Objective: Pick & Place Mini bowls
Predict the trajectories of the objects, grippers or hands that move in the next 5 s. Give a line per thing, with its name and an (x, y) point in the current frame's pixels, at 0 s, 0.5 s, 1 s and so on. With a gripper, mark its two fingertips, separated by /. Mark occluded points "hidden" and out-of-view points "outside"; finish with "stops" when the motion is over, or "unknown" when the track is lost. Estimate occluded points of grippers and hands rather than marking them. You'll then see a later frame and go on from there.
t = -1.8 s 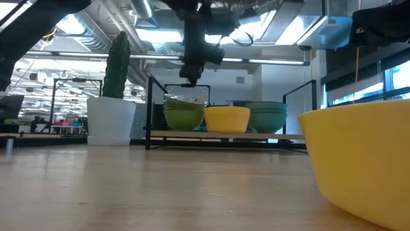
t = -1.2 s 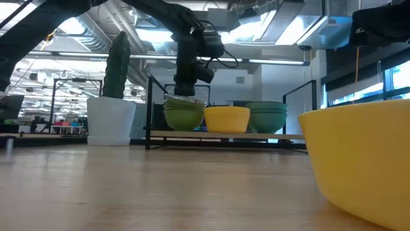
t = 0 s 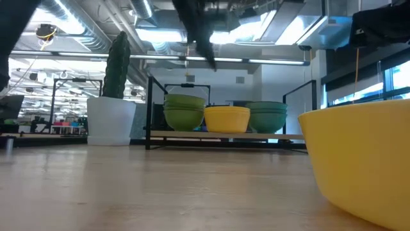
robot's left gripper: (214, 70)/(214, 70) (167, 34)/(167, 34) (158, 17)/(158, 17) (132, 24)/(132, 24) (119, 20)/(119, 20) (127, 35)/(127, 35) outside (124, 7)/(124, 7) (125, 10)/(125, 10) stops
robot's right gripper: (359, 17)/(356, 18) (359, 16)/(356, 17) (351, 22)/(349, 23) (343, 28)/(341, 28) (341, 27)/(341, 28) (336, 15)/(336, 15) (293, 26)/(293, 27) outside (401, 36)/(319, 60) outside/(322, 114) (405, 156)/(332, 146)

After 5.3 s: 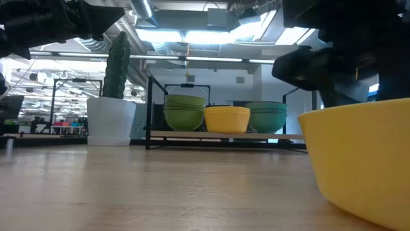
yellow bowl: (370, 163) (320, 126) (270, 89) (220, 53) (222, 70) (224, 88) (226, 99) (227, 102) (226, 110) (225, 114) (225, 114)
robot's right gripper: (387, 162)/(346, 155) (312, 105)/(311, 105) (228, 30)/(228, 31) (223, 56)/(223, 56) (224, 94)/(224, 95) (229, 99)/(229, 99) (230, 99)/(230, 99) (231, 101)/(231, 101) (230, 106)/(231, 107) (228, 100)/(230, 101) (233, 91)/(233, 90)

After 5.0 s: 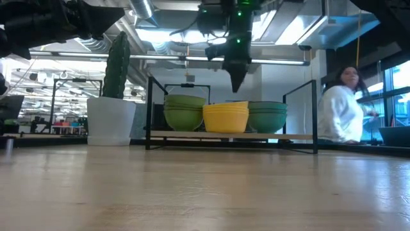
robot's left gripper: (125, 12)/(125, 12) (125, 12)/(125, 12) (125, 12)/(125, 12) (125, 12)/(125, 12) (125, 12)/(125, 12) (125, 12)/(125, 12) (125, 13)/(125, 13) (126, 15)/(126, 15) (117, 27)/(117, 27) outside outside
robot's right gripper: (233, 91)/(233, 90) (237, 103)/(237, 103) (232, 104)/(232, 104) (233, 99)/(233, 99) (239, 108)/(239, 108) (208, 75)/(208, 75) outside outside outside outside (328, 8)/(327, 9)

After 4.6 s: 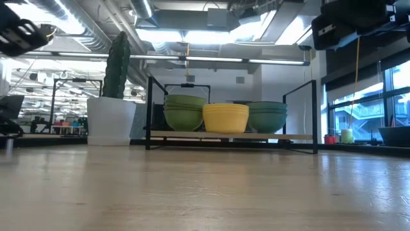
green bowl with patterned inside: hidden hidden hidden hidden hidden hidden (200, 15) (196, 49) (193, 83) (187, 93) (186, 97)
robot's left gripper: outside outside outside outside outside outside (193, 21)/(193, 21) (195, 71)/(196, 71) (187, 83)/(187, 83) (182, 92)/(182, 92) (183, 94)/(183, 94)
robot's right gripper: (327, 0)/(326, 1) (328, 9)/(327, 10) (330, 16)/(329, 17) (330, 16)/(329, 17) (330, 16)/(329, 17) (330, 16)/(329, 17) (330, 16)/(329, 17) (337, 15)/(336, 16) (341, 23)/(340, 24) stops

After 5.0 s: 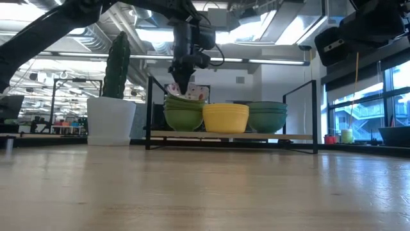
robot's left gripper: (183, 94)/(183, 94) (177, 93)/(178, 93) (180, 77)/(180, 78) (193, 84)/(193, 84) (190, 96)/(190, 96) (203, 90)/(203, 90) (200, 31)/(200, 31) outside (114, 2)/(114, 2) (103, 17)/(103, 17) (94, 42)/(94, 42)
robot's right gripper: (342, 22)/(341, 23) (342, 22)/(341, 23) (342, 22)/(341, 23) (341, 28)/(340, 29) (341, 33)/(339, 34) (341, 33)/(339, 34) (338, 5)/(336, 6) outside outside outside (340, 34)/(340, 34)

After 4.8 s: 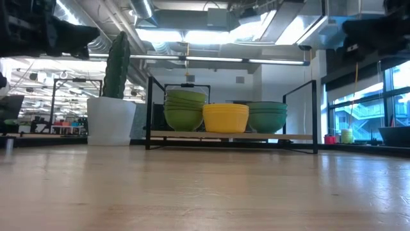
robot's left gripper: (99, 32)/(99, 32) (94, 44)/(94, 44) stops
robot's right gripper: (347, 25)/(347, 25) (340, 41)/(340, 41) (342, 34)/(338, 36) (342, 34)/(338, 37) (342, 34)/(338, 37) (342, 36)/(338, 38) (342, 46)/(338, 48) stops

